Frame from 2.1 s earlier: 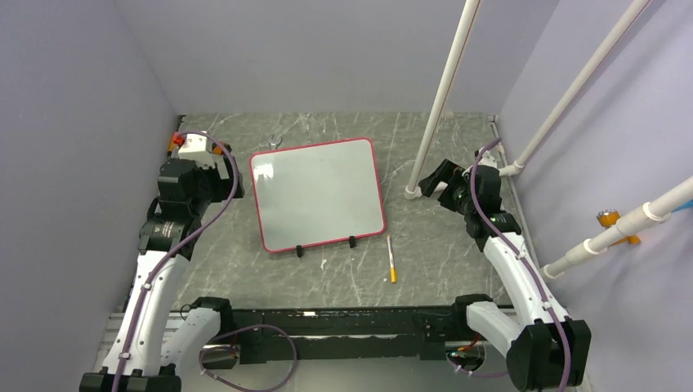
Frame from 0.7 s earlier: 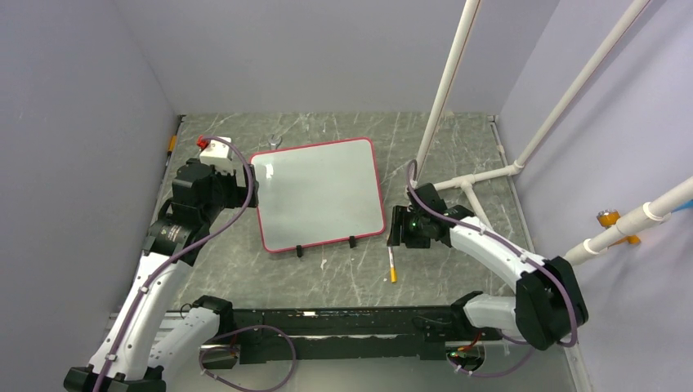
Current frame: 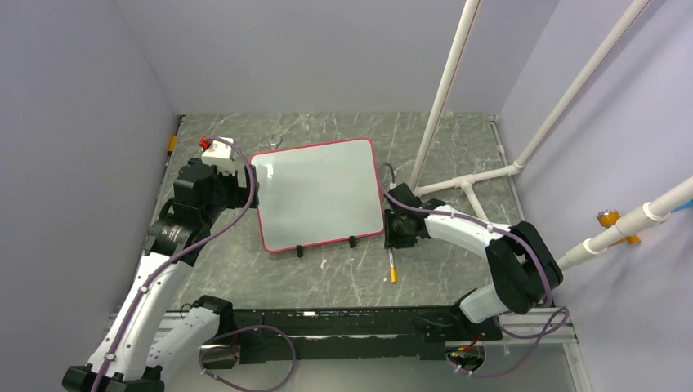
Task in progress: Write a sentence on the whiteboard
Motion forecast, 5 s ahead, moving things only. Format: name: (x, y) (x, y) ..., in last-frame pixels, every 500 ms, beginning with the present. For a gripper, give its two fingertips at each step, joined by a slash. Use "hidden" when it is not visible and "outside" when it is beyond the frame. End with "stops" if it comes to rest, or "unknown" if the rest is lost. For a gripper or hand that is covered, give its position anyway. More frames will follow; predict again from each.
white marker: (391, 257) (392, 255) (393, 244) (379, 217) (356, 191) (342, 172) (336, 167) stops
yellow marker cap: (393, 275) (395, 274) (395, 264) (376, 240) (348, 212) (330, 191) (320, 185) stops
robot's left gripper: (222, 179)/(257, 183) (223, 179)/(258, 183) (239, 178)/(272, 187) (248, 173)/(279, 183) (266, 171)/(292, 185) (288, 179)/(306, 194) (301, 179)/(316, 193) (310, 181)/(322, 190) (315, 182)/(322, 187) (320, 185)/(322, 187) (319, 187)/(320, 188)
robot's right gripper: (386, 246)/(395, 246) (388, 245)/(391, 245) (396, 235)/(398, 235) (380, 202)/(382, 202) (357, 176)/(360, 177) (350, 164)/(352, 167) (341, 160)/(343, 162) (338, 161)/(340, 164) (339, 160)/(341, 163) (339, 159)/(341, 162) (334, 160)/(346, 174)

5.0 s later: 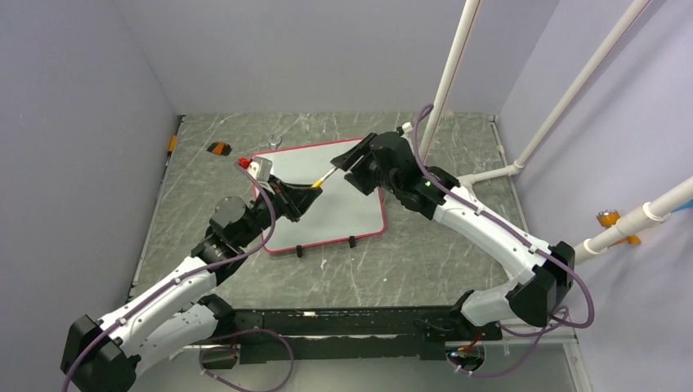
white marker: (334, 170) (336, 170) (351, 172) (359, 172) (355, 174) (352, 175) (348, 173) (345, 172) (342, 170) stops
yellow marker cap: (316, 185) (314, 186) (326, 181) (329, 177) (326, 177) (322, 177) (319, 176) (317, 176) stops
robot's left gripper: (319, 187)/(320, 188) (316, 189)/(317, 189) (327, 185)/(328, 186) (332, 180)/(333, 182) (330, 183)/(330, 184) (323, 181)/(323, 182) (322, 182)/(322, 183) (318, 180)/(318, 181) stops
robot's right gripper: (334, 160)/(346, 175) (343, 159)/(362, 166) (356, 166)/(363, 158) (358, 180)/(354, 165) (353, 176)/(350, 167) (346, 174)/(344, 169) (340, 173)/(339, 171) (335, 178)/(334, 175) (334, 177)/(334, 173) (332, 176)/(331, 172) (329, 174)/(329, 170)

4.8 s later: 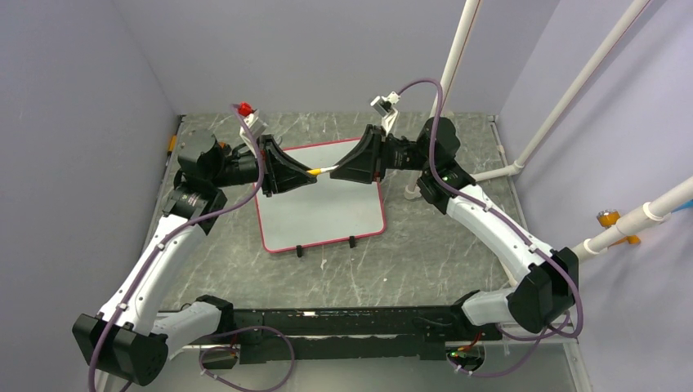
robot's right gripper: (330, 174)/(329, 170) (328, 172)/(328, 168) (326, 168)/(326, 167) (326, 171)/(326, 170) (326, 172)/(326, 169) (325, 173)/(325, 169) (323, 174)/(323, 171) (320, 178)/(321, 173) (319, 192)/(319, 181) (331, 183)/(330, 172) (335, 179)/(334, 169)

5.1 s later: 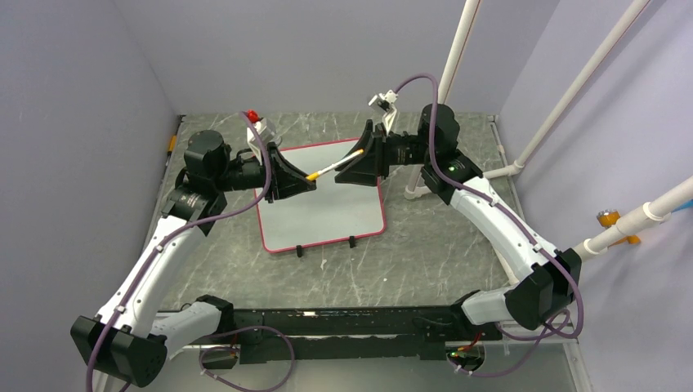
white marker: (338, 164) (338, 165) (339, 167) (339, 167) (339, 167) (339, 167) (339, 170) (340, 173) (342, 175) (345, 175) (363, 172)

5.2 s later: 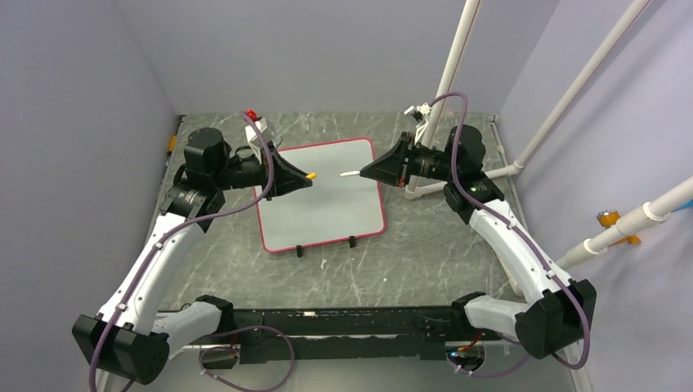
white marker: (370, 171) (381, 170) (394, 173) (403, 177) (405, 178) (407, 179) (407, 179) (404, 180) (400, 182) (395, 185) (391, 185)
yellow marker cap: (310, 177) (318, 210) (327, 238) hidden hidden (332, 262) stops
robot's left gripper: (311, 180)/(311, 181) (319, 198)/(319, 199) (323, 242)/(324, 243) (328, 261)/(329, 262) (330, 260)/(337, 264) (328, 250)/(346, 262) (298, 192)/(320, 206) (257, 160)/(284, 165) (252, 143)/(277, 145) (252, 146)/(272, 145) (258, 152)/(275, 151)
robot's right gripper: (360, 171)/(361, 170) (369, 167)/(371, 166) (388, 166)/(390, 166) (393, 174)/(396, 174) (394, 175)/(396, 175) (395, 176)/(397, 176) (395, 176)/(398, 176) (392, 177)/(394, 177) (386, 181)/(389, 181) (381, 184)/(383, 184) (376, 184)/(379, 184)

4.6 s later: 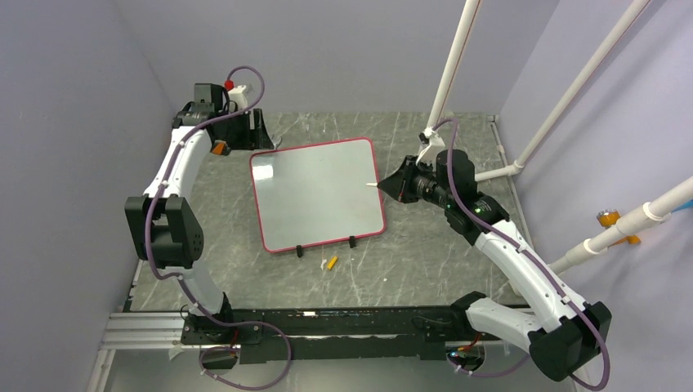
white marker: (394, 185) (390, 185) (395, 186) (395, 185) (395, 184) (394, 185) (394, 185) (393, 187) (386, 193) (375, 200) (351, 207)
red-framed whiteboard: (317, 195) (319, 197) (326, 202) (327, 204) (327, 205) (327, 205) (327, 205) (328, 205) (329, 205) (333, 204) (336, 204)
robot's left gripper: (254, 147)/(273, 146) (257, 159)/(274, 158) (264, 175)/(281, 175) (257, 186)/(279, 187) (272, 153)/(289, 157) (283, 163)/(291, 163) (289, 171)/(294, 170) (297, 174)/(297, 174) (298, 176)/(298, 176) (304, 179)/(304, 179) (305, 181)/(305, 181)
robot's right gripper: (380, 184)/(382, 184) (377, 183)/(379, 183) (381, 185)/(384, 184) (383, 183)/(385, 183) (383, 180)/(385, 180) (381, 182)/(383, 182) (381, 183)/(383, 183) (379, 185)/(382, 184) (373, 190)/(375, 189) (364, 198)/(366, 197) (342, 206)/(344, 204)

